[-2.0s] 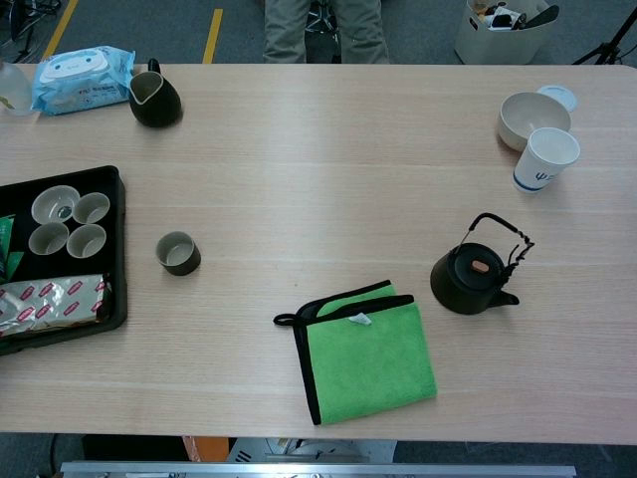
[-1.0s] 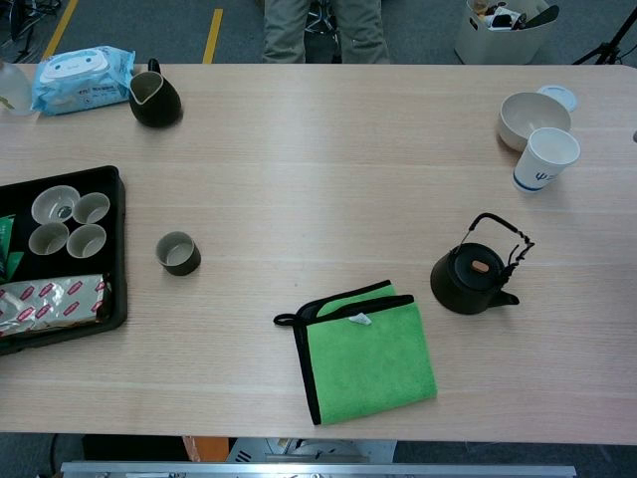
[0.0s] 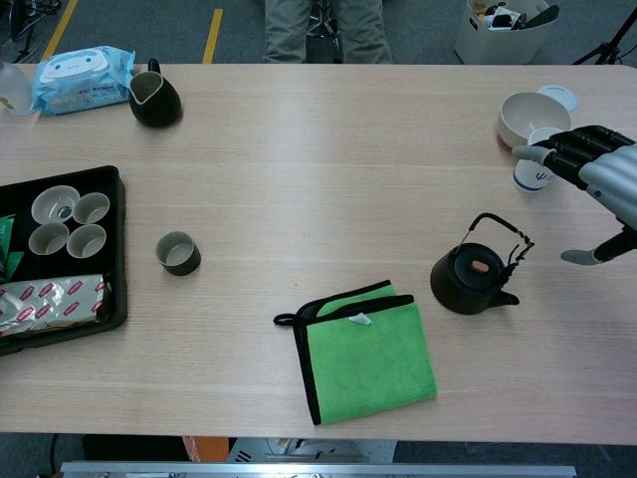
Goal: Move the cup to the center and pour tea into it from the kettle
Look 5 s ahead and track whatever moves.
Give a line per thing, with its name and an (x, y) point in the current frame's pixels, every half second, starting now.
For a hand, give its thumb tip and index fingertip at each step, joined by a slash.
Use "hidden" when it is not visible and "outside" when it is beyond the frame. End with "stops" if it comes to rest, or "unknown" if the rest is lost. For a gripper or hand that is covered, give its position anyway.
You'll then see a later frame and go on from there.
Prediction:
black kettle: (477, 271) (477, 271) (477, 271) (469, 263) (466, 258) (466, 258) (462, 256) (444, 249) (439, 245) stops
right robot hand: (563, 256)/(515, 151) (545, 270)/(491, 177) (510, 280)/(455, 191) (500, 266)/(447, 175) (499, 236)/(457, 143) (520, 248)/(474, 154) (505, 232)/(460, 142) (465, 204)/(424, 114) (450, 189)/(414, 100) (450, 219)/(414, 147) (428, 236)/(387, 168)

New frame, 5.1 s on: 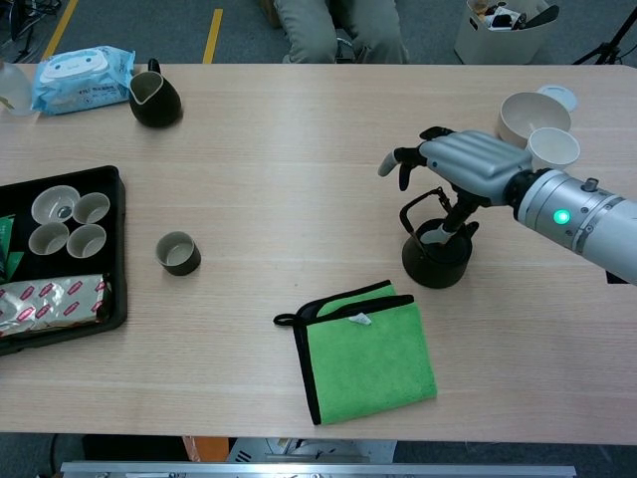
black kettle: (439, 245) (439, 245) (443, 251) (457, 257) (473, 260) (479, 260) (479, 260) (477, 251) (469, 229) (464, 221) (463, 222)
right robot hand: (423, 239)/(381, 172) (418, 253)/(374, 190) (429, 275)/(380, 211) (453, 294)/(396, 231) (474, 300)/(412, 234) (486, 293)/(422, 216) (492, 289)/(426, 205) (491, 281)/(429, 200) (482, 246)/(427, 164) (485, 240)/(434, 158) (486, 252)/(433, 170)

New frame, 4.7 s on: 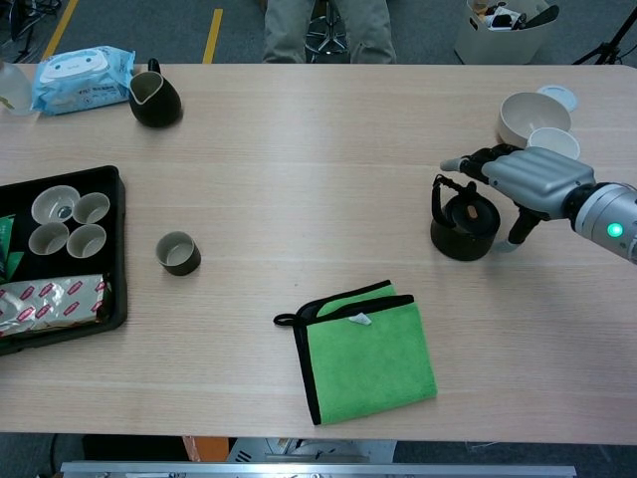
black kettle: (464, 221) (463, 223) (449, 226) (453, 234) (460, 238) (460, 234) (465, 228) (468, 226) (463, 222) stops
right robot hand: (494, 248)/(442, 166) (481, 255)/(427, 172) (463, 273)/(401, 191) (477, 283)/(408, 199) (476, 277)/(407, 191) (477, 261)/(415, 174) (497, 248)/(440, 161) (505, 252)/(447, 168) (482, 245)/(425, 157) (494, 255)/(437, 164) (501, 271)/(450, 200)

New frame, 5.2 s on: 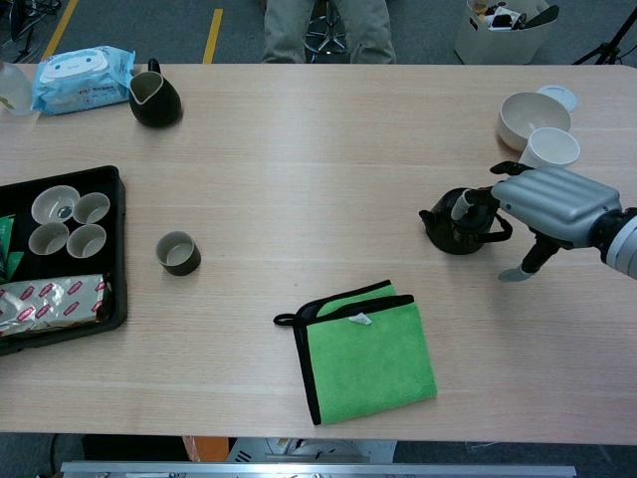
black kettle: (462, 221) (462, 221) (461, 223) (458, 228) (455, 236) (452, 241) (447, 231) (476, 199) (479, 195) (492, 180) (509, 164)
right robot hand: (502, 277)/(455, 216) (506, 288)/(462, 229) (506, 303)/(463, 236) (500, 306)/(464, 259) (484, 290)/(482, 261) (464, 272)/(485, 243) (458, 245)/(490, 211) (456, 203)/(512, 177) (465, 174)/(522, 165) (478, 156)/(535, 149) (490, 141)/(549, 134)

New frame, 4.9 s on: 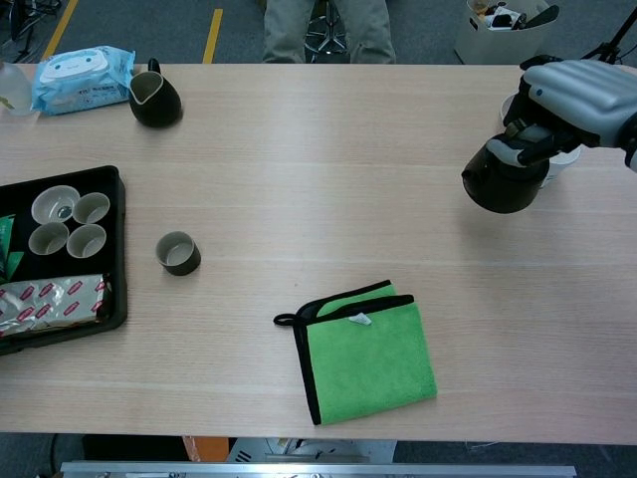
black kettle: (508, 166) (516, 156) (520, 154) (525, 156) (530, 156) (533, 157) (536, 156) (539, 155) (541, 155) stops
small dark teacup: (178, 253) (178, 253) (178, 253) (178, 253) (178, 253) (178, 253) (186, 250) (215, 243) (249, 235) (267, 239) (278, 242)
right robot hand: (489, 143)/(547, 136) (498, 132)/(556, 124) (502, 129)/(560, 122) (506, 132)/(565, 125) (511, 133)/(570, 125) (512, 134)/(572, 126) (515, 134)/(576, 126) (518, 134)/(579, 125) (520, 134)/(582, 125) stops
left robot hand: outside (73, 240)/(112, 167) (129, 254)/(168, 202) (153, 265)/(185, 221) (166, 270)/(196, 231) (167, 271)/(194, 234) (176, 268)/(201, 233) (204, 261)/(231, 225) (240, 254)/(265, 217) (258, 257)/(282, 221) (265, 262)/(296, 215)

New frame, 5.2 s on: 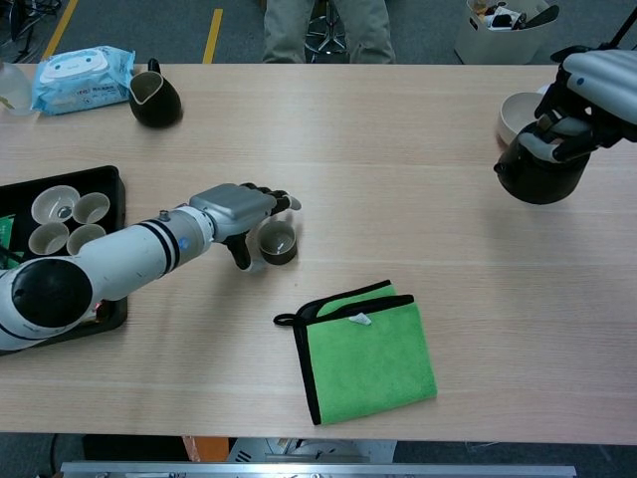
black kettle: (542, 158) (517, 162) (471, 171) (421, 184) (374, 191) (349, 199) (336, 195) (328, 193) (324, 191) (321, 189) (321, 187)
right robot hand: (521, 137)/(582, 128) (493, 144)/(553, 135) (446, 158)/(500, 148) (392, 174)/(442, 164) (341, 180)/(384, 169) (313, 192)/(351, 180) (296, 193)/(328, 181) (286, 195)/(315, 183) (283, 196)/(308, 184) (280, 195)/(304, 183) (281, 193)/(304, 181)
left robot hand: (262, 265)/(299, 206) (225, 213)/(255, 143) (114, 174)/(130, 114) (68, 186)/(84, 119) (48, 187)/(65, 119) (51, 198)/(69, 128) (50, 199)/(68, 128) (46, 201)/(64, 128) stops

